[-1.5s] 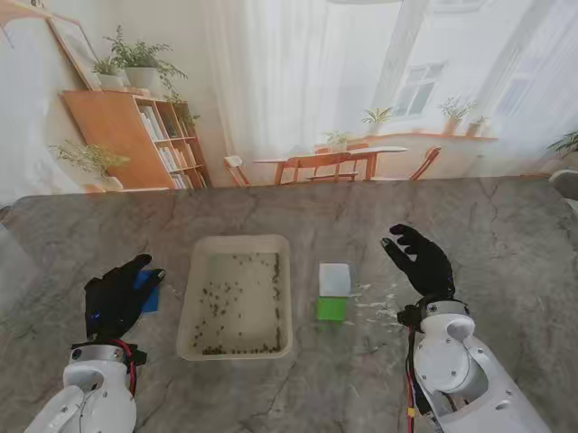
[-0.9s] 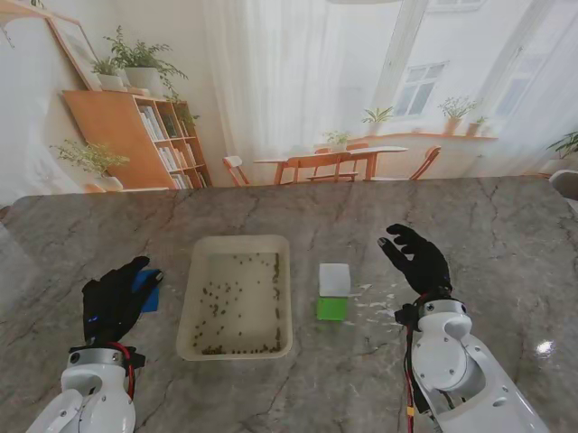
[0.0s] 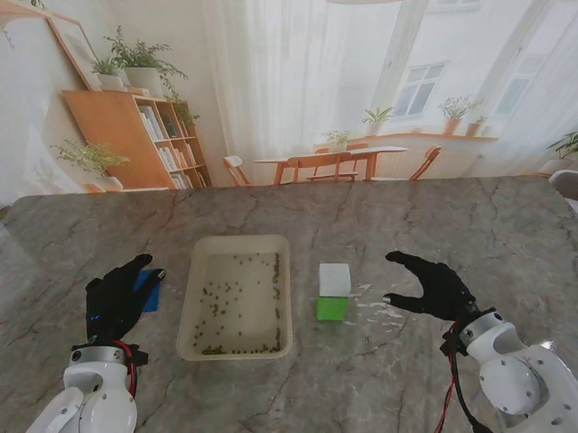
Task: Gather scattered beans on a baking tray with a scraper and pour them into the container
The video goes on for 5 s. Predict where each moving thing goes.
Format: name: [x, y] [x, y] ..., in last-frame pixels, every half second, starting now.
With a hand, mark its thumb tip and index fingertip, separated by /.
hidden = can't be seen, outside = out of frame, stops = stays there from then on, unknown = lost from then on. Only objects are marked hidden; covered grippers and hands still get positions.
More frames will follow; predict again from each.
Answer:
green square bottle: [332, 300] [332, 300] [332, 300] [331, 301] [328, 303] [327, 299] [326, 295] [327, 278] [315, 269] [306, 272] [305, 274]
white square cap: [335, 280] [335, 280] [335, 280] [334, 280] [330, 282] [329, 278] [327, 273] [329, 256] [311, 248] [299, 252] [295, 256]
left hand: [163, 273]/[149, 258] [164, 273]/[150, 258] [165, 273]/[151, 258] [164, 274]/[150, 258] [160, 274]/[146, 259] [159, 274]/[144, 259] [157, 274]/[141, 259] [166, 274]/[150, 255] [218, 272]/[204, 238] [275, 273]/[264, 219] [294, 280]/[289, 228]
right hand: [385, 299]/[387, 256] [367, 304]/[367, 259] [350, 310]/[346, 261] [338, 310]/[335, 265] [333, 310]/[336, 272] [330, 306]/[335, 270] [327, 302]/[334, 264] [327, 287]/[337, 245] [311, 281]/[324, 232] [302, 286]/[313, 234] [300, 290]/[309, 237]

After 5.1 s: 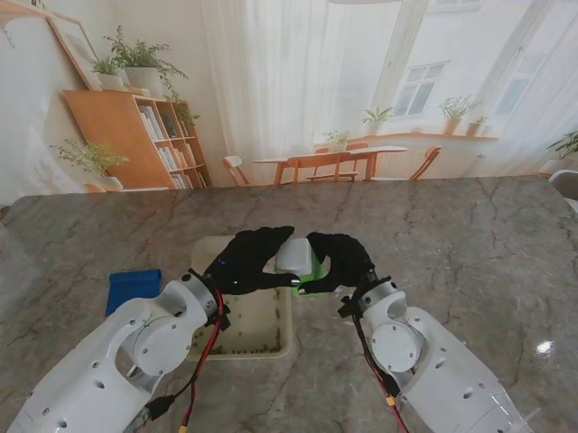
green square bottle: [305, 274] [307, 277] [309, 281] [306, 280] [303, 279] [300, 283] [299, 287] [300, 288] [304, 284] stops
white square cap: [294, 256] [296, 257] [298, 258] [295, 258] [292, 260] [289, 265] [289, 270] [290, 268] [286, 264] stops
left hand: [297, 281]/[293, 229] [306, 280]/[289, 235] [315, 279]/[286, 240] [297, 269]/[277, 218] [280, 270]/[275, 207] [275, 295]/[292, 229] [282, 297]/[301, 239] [287, 291]/[298, 242] [289, 286]/[289, 241] [300, 278]/[284, 240] [286, 282]/[288, 237]
right hand: [300, 290]/[308, 237] [299, 292]/[307, 240] [298, 294]/[307, 242] [298, 294]/[306, 241] [296, 294]/[303, 242] [293, 299]/[299, 245] [292, 303]/[298, 247] [293, 303]/[298, 248] [294, 298]/[301, 246] stops

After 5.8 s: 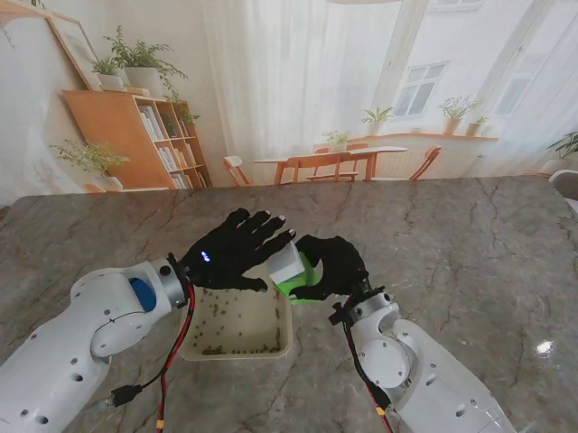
green square bottle: [299, 280] [299, 281] [300, 284] [302, 284] [304, 281] [305, 279] [306, 277] [304, 275] [302, 273] [303, 270] [308, 266]
white square cap: [284, 262] [285, 264] [284, 269] [285, 267] [287, 264] [289, 260] [290, 258] [288, 256] [284, 253] [270, 246] [236, 236]
left hand: [265, 289]/[294, 232] [272, 283]/[302, 241] [274, 292]/[301, 247] [284, 290]/[296, 243] [293, 284]/[290, 241] [302, 279]/[284, 239] [308, 274]/[279, 239] [308, 268]/[274, 238] [304, 261]/[269, 235] [289, 253]/[253, 230] [254, 248]/[219, 219]
right hand: [291, 295]/[297, 243] [291, 296]/[298, 243] [291, 300]/[297, 246] [293, 300]/[299, 246] [294, 297]/[300, 245] [295, 295]/[302, 244] [295, 293]/[302, 244] [295, 292]/[301, 242] [293, 289]/[300, 240] [294, 287]/[302, 238] [298, 284]/[307, 237]

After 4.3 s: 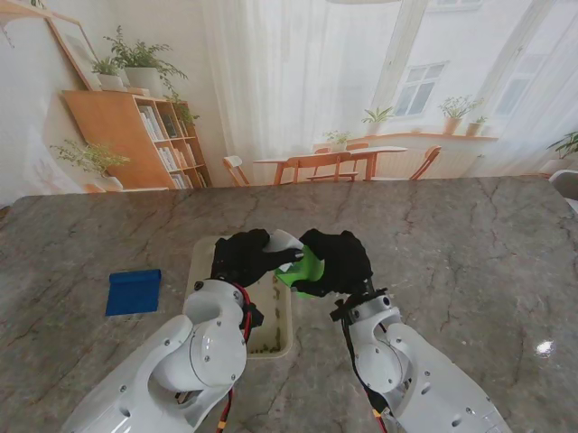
green square bottle: [302, 272] [306, 267] [311, 263] [319, 258] [321, 257] [321, 254] [323, 251] stops
white square cap: [282, 250] [248, 239] [214, 229] [158, 241] [125, 250] [133, 242] [144, 227] [154, 226] [166, 230] stops
left hand: [302, 254]/[266, 234] [267, 250]/[232, 223] [231, 245]/[198, 212] [175, 257]/[147, 224] [139, 263]/[119, 233] [146, 254]/[128, 226] [155, 236]/[139, 211] [163, 236]/[149, 210] [173, 239]/[161, 214] [173, 243]/[162, 218] [174, 246]/[161, 219]
right hand: [293, 288]/[300, 238] [297, 285]/[305, 237] [301, 283]/[311, 236] [309, 278]/[320, 232] [311, 275]/[325, 229] [311, 270]/[325, 226] [313, 267]/[326, 224] stops

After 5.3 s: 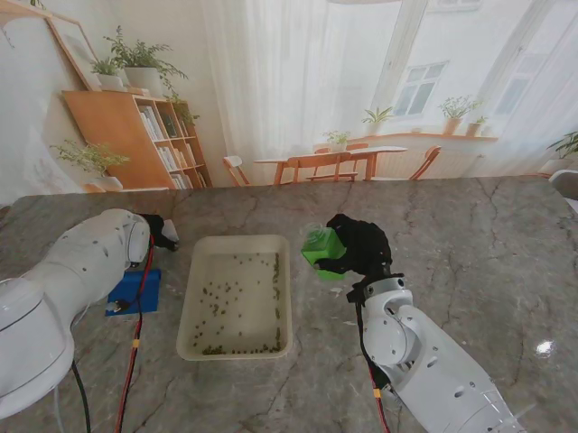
green square bottle: [325, 250] [325, 250] [325, 250] [326, 264] [327, 282] [328, 300] [323, 298] [325, 300] stops
left hand: [175, 247]/[161, 219] [173, 247]/[158, 216] [176, 220]/[156, 188] [190, 230]/[167, 199] [206, 250]/[182, 220] [222, 271]/[198, 241] [221, 273]/[196, 244] [219, 273]/[193, 244] [217, 273]/[191, 245] [214, 274]/[188, 245] [211, 274]/[185, 245]
right hand: [315, 265]/[328, 223] [315, 265]/[327, 224] [315, 265]/[328, 224] [318, 277]/[331, 236] [321, 293]/[335, 253] [324, 309]/[339, 269] [321, 310]/[333, 267] [324, 315]/[330, 269] [329, 315]/[335, 269] [337, 312]/[340, 264] [345, 309]/[346, 259]

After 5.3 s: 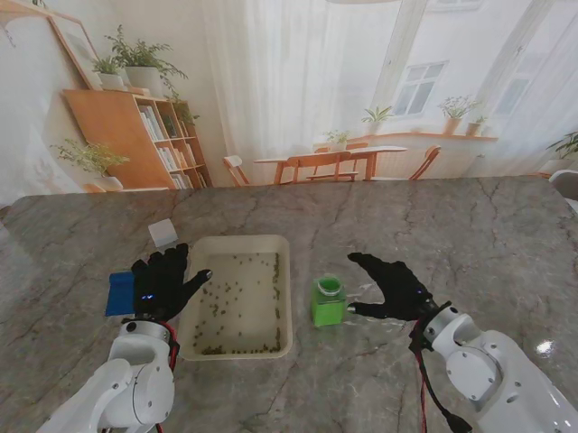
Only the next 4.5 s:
left hand: [210, 274]/[183, 245] [194, 275]/[166, 245] [165, 287]/[148, 248] [138, 299]/[133, 254] [134, 303]/[136, 262] [141, 306]/[147, 265] [145, 303]/[150, 260] [148, 299]/[152, 255] [146, 300]/[146, 257] [143, 301]/[139, 260]
right hand: [350, 308]/[350, 256] [357, 272]/[360, 222] [337, 260]/[338, 217] [319, 259]/[317, 222] [314, 265]/[312, 228] [312, 268]/[310, 232] [313, 269]/[311, 235] [314, 270]/[312, 238] [316, 269]/[314, 239] [319, 268]/[318, 239]

